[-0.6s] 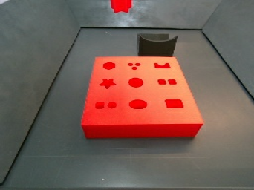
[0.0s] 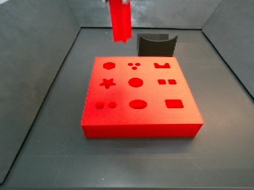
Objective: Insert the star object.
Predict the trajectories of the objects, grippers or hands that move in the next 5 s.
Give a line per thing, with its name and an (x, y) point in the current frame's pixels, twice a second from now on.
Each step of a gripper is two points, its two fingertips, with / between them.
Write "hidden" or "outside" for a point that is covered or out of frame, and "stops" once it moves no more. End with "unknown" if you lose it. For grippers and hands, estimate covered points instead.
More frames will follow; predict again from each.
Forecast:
red star peg: (121, 16) (113, 34) (105, 53) (106, 57) (106, 60) (106, 63) (105, 62) (105, 65) (104, 69) (103, 74) (101, 81)
red shape-sorter board: (140, 95) (140, 95) (140, 95) (140, 95) (140, 95) (140, 95) (139, 95) (138, 95) (137, 95) (136, 97) (135, 100)
gripper: (127, 3)/(105, 3) (126, 31)/(107, 29) (108, 52)/(93, 48) (108, 55)/(93, 51) (111, 63)/(96, 58) (109, 64)/(95, 59) (108, 63)/(94, 57) (106, 65)/(93, 59) (105, 69)/(93, 63) (104, 81)/(92, 74) (102, 88)/(90, 81)

